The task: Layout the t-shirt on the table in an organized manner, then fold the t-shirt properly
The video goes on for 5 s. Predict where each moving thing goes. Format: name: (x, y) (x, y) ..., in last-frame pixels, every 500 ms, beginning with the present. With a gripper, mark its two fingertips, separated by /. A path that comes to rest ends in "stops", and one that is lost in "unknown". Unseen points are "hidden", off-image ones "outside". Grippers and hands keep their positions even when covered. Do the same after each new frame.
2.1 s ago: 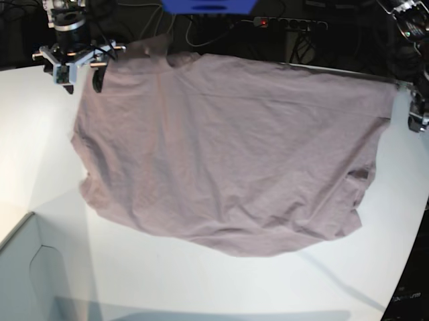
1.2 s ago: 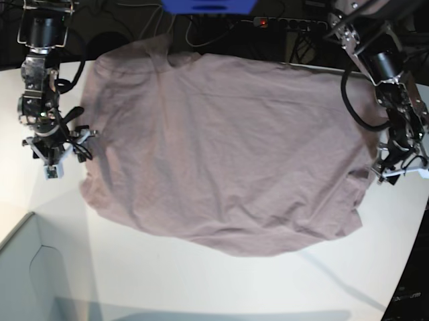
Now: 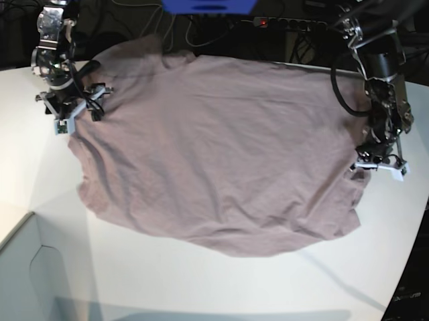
mauve t-shirt: (224, 148) (223, 146) (219, 155) (200, 207) (171, 279) (172, 277) (186, 221) (184, 207) (183, 211) stops
robot's left gripper: (365, 163)/(365, 164) (372, 152)/(372, 152) (382, 185)/(382, 185) (383, 271)/(382, 272) outside outside (348, 254)/(348, 254) (347, 226)/(346, 227) (329, 275)/(328, 276) (337, 270)/(322, 286) (349, 223)/(333, 236)
robot's right gripper: (98, 117)/(76, 118) (87, 110)/(86, 110) (76, 138)/(75, 138) (63, 226)/(61, 227) outside (28, 319)/(27, 319) (52, 217)/(50, 217) (53, 225)/(52, 226) (63, 249)/(62, 249) (70, 252)/(54, 253) (73, 196)/(56, 200)

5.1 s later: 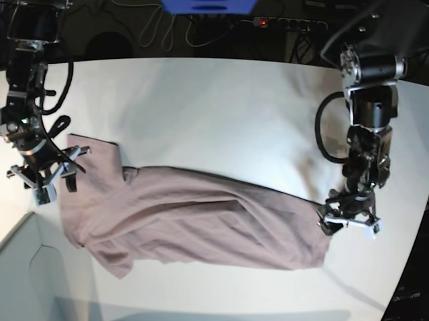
mauve t-shirt: (182, 213) (182, 213) (182, 213) (180, 213) (182, 206) (184, 199) (187, 195) (186, 202) (181, 202) stops
robot's left gripper: (346, 219)/(329, 231) (327, 219)/(309, 229) (319, 214)/(319, 214) (323, 246)/(323, 246) (359, 222)/(358, 222) (356, 210)/(356, 211) (356, 209)/(356, 209) (346, 267)/(346, 267) (331, 249)/(320, 260) (337, 204)/(326, 216) (330, 209)/(318, 219)
robot's right gripper: (74, 191)/(57, 195) (65, 158)/(48, 160) (58, 153)/(42, 155) (65, 160)/(49, 161) (84, 149)/(66, 149) (78, 141)/(77, 141) (49, 130)/(48, 130) (47, 149)/(46, 149) (50, 148)/(48, 148) (49, 148)/(48, 148) (56, 149)/(54, 149)

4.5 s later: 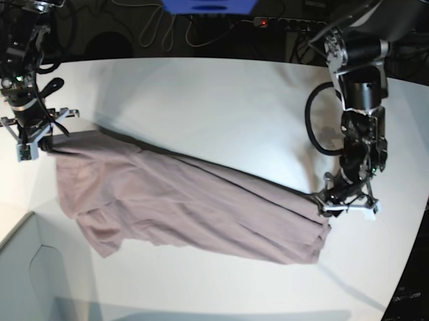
mauve t-shirt: (178, 201) (178, 201) (178, 200) (188, 195) (206, 186) stops
robot's left gripper: (337, 204)/(326, 216) (330, 209)/(318, 219) (315, 221)/(315, 221) (347, 209)/(347, 209) (360, 141)/(357, 147) (379, 162)/(371, 176) (362, 158)/(351, 171) (354, 167)/(347, 174) (354, 164)/(344, 173) (362, 160)/(351, 170) (348, 167)/(337, 175)
robot's right gripper: (49, 148)/(48, 148) (56, 149)/(54, 149) (56, 151)/(54, 152) (60, 148)/(58, 149) (73, 125)/(72, 125) stops

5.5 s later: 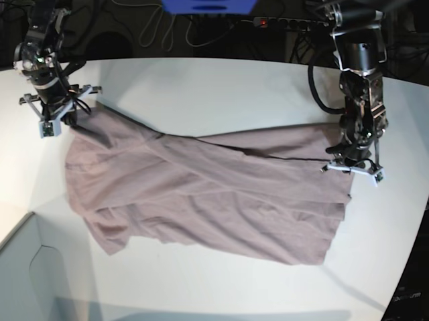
mauve t-shirt: (206, 185) (206, 188) (209, 183) (210, 176) (204, 163) (205, 163) (205, 163) (205, 163) (205, 163) (211, 169) (218, 158)
robot's left gripper: (345, 168)/(344, 168) (358, 188)/(357, 188) (368, 172)/(368, 172) (379, 124)/(378, 124) (386, 116)/(386, 116) (377, 96)/(374, 101) (349, 82)/(335, 95) (349, 75)/(335, 87) (343, 79)/(339, 83) (376, 112)/(376, 113) (385, 111)/(385, 111)
robot's right gripper: (73, 123)/(72, 123) (73, 125)/(72, 125) (64, 126)/(63, 126) (57, 112)/(56, 112) (51, 80)/(50, 81) (54, 88)/(52, 88) (56, 91)/(54, 92) (56, 92)/(54, 92) (56, 92)/(54, 92) (59, 80)/(58, 80) (96, 53)/(95, 54)

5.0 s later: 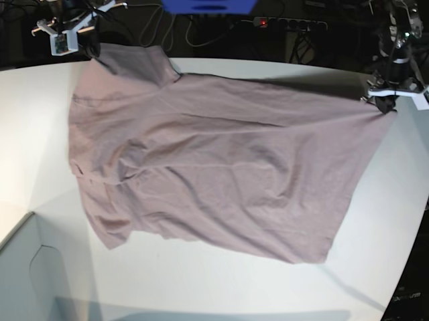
mauve t-shirt: (218, 158) (206, 192) (194, 227) (184, 261) (184, 298) (184, 293) (204, 213) (210, 203) (216, 194) (220, 189) (221, 193)
robot's left gripper: (385, 111)/(385, 111) (386, 140)/(386, 141) (360, 253)/(359, 253) outside outside outside (369, 182)/(368, 183) (374, 136)/(373, 136) (388, 134)/(388, 134) (389, 169)/(389, 169) (371, 202)/(371, 202)
robot's right gripper: (96, 53)/(95, 54) (67, 88)/(66, 88) (41, 233)/(40, 233) outside outside (29, 305)/(28, 305) (54, 147)/(52, 147) (73, 93)/(72, 93) (70, 90)/(69, 90) (84, 170)/(82, 170) (87, 208)/(86, 208)

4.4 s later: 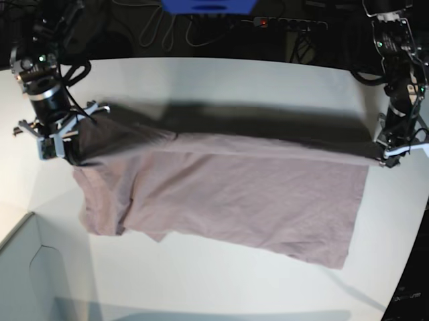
mauve t-shirt: (220, 189) (220, 193) (221, 196) (221, 197) (221, 197) (221, 197) (221, 197) (224, 211) (213, 242) (198, 278) (225, 314)
robot's left gripper: (390, 163)/(390, 163) (375, 200)/(375, 201) (374, 215)/(374, 216) (375, 190)/(365, 206) (374, 157)/(359, 180) (372, 162)/(364, 175) (367, 166)/(366, 167) (376, 197)/(376, 198) (380, 278)/(380, 279) outside outside
robot's right gripper: (76, 160)/(74, 160) (85, 203)/(84, 203) (87, 225)/(86, 225) (104, 207)/(88, 212) (90, 162)/(70, 167) (98, 139)/(79, 144) (87, 143)/(74, 146) (64, 180)/(63, 181) (48, 273)/(46, 274) outside outside

